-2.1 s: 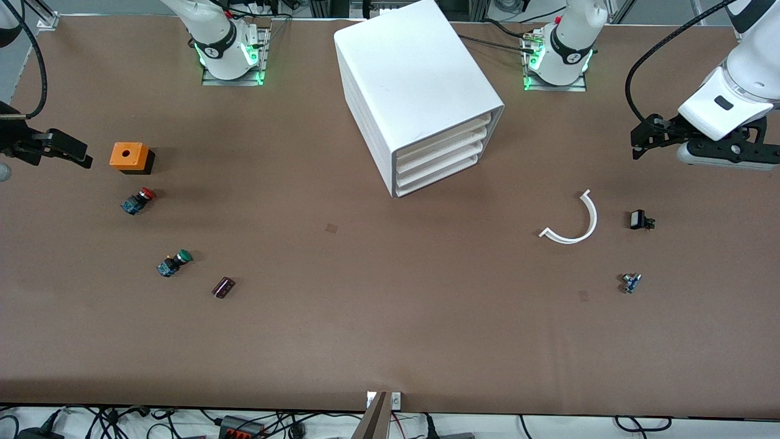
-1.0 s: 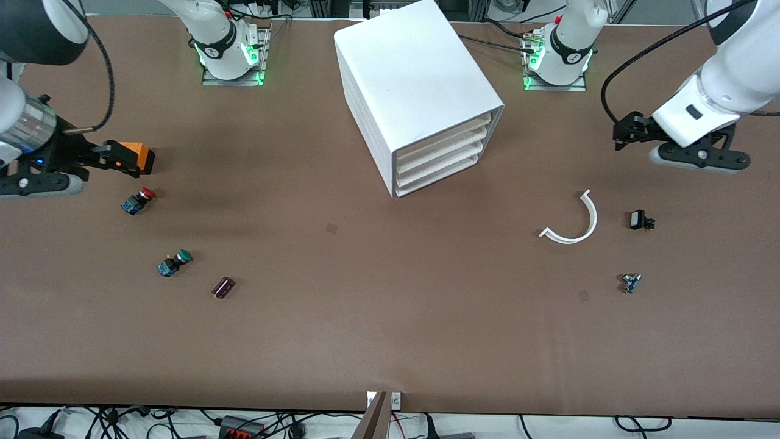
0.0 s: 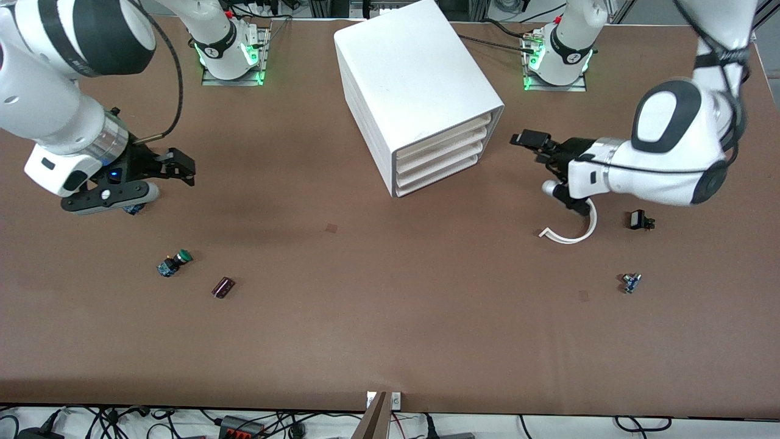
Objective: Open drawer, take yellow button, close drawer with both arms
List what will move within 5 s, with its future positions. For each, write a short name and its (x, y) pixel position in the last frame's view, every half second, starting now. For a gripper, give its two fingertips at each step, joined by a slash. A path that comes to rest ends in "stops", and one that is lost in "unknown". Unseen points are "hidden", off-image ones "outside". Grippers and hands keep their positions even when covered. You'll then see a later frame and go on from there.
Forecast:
white top drawer: (430, 106) (430, 106) (430, 106) (430, 106) (430, 107) (437, 119) (449, 145) (456, 159) stops
yellow push button: hidden hidden hidden hidden hidden (434, 128) (447, 152) (454, 165) stops
robot's left gripper: (513, 140)/(537, 156) (482, 148)/(490, 168) (466, 144)/(467, 156) (460, 130)/(459, 139) (453, 124)/(453, 127) (459, 137)/(459, 139) (479, 171)/(478, 173) (486, 180)/(487, 191) (512, 172)/(527, 183) (558, 182)/(593, 186) (581, 202)/(622, 206)
robot's right gripper: (143, 192)/(189, 183) (181, 204)/(227, 191) (227, 216)/(269, 199) (254, 216)/(295, 197) (268, 209)/(310, 191) (273, 208)/(315, 190) (286, 211)/(328, 193) (352, 195)/(393, 178) (405, 175)/(445, 160) (431, 175)/(468, 162) (439, 179)/(471, 166)

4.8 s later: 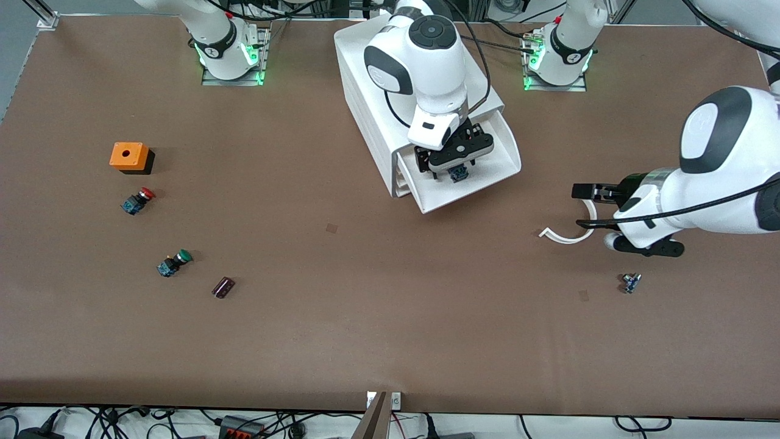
white top drawer: (457, 159) (457, 159) (457, 159) (457, 159) (457, 159) (457, 159) (455, 155) (445, 137) (436, 118) (431, 107) (430, 106)
yellow push button: (455, 165) (455, 165) (454, 166) (442, 171) (371, 195) (278, 228) (237, 229) (247, 234) (258, 240) stops
robot's left gripper: (574, 192)/(614, 197) (582, 207)/(622, 209) (580, 207)/(620, 208) (576, 208)/(617, 207) (544, 225)/(583, 220) (487, 230)/(521, 219) (464, 205)/(497, 193) (450, 182)/(484, 171) (438, 163)/(471, 153) (433, 157)/(466, 147) (430, 154)/(464, 145)
robot's right gripper: (435, 177)/(470, 164) (442, 178)/(472, 166) (450, 176)/(466, 170) (444, 178)/(460, 173) (356, 202)/(375, 200) (276, 228)/(294, 227) (231, 241)/(247, 237) (243, 246)/(258, 243) (251, 249)/(265, 245) (248, 255)/(270, 250) (211, 247)/(248, 237)

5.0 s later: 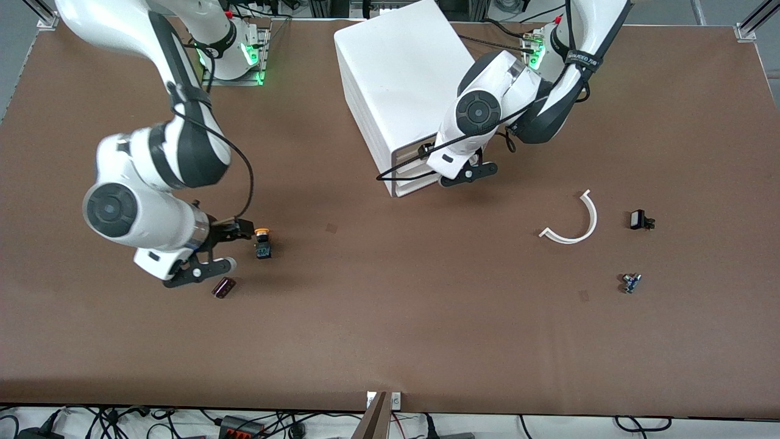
robot's left gripper: (430, 154)/(464, 145) (477, 178)/(516, 171) (560, 184)/(605, 187) (635, 165)/(683, 175) (630, 167)/(678, 174) stops
robot's right gripper: (208, 246)/(246, 236) (146, 230)/(191, 222) (94, 227)/(143, 223) (24, 206)/(74, 206) (13, 184)/(64, 186) (27, 172)/(76, 174) (30, 167)/(81, 169) stops

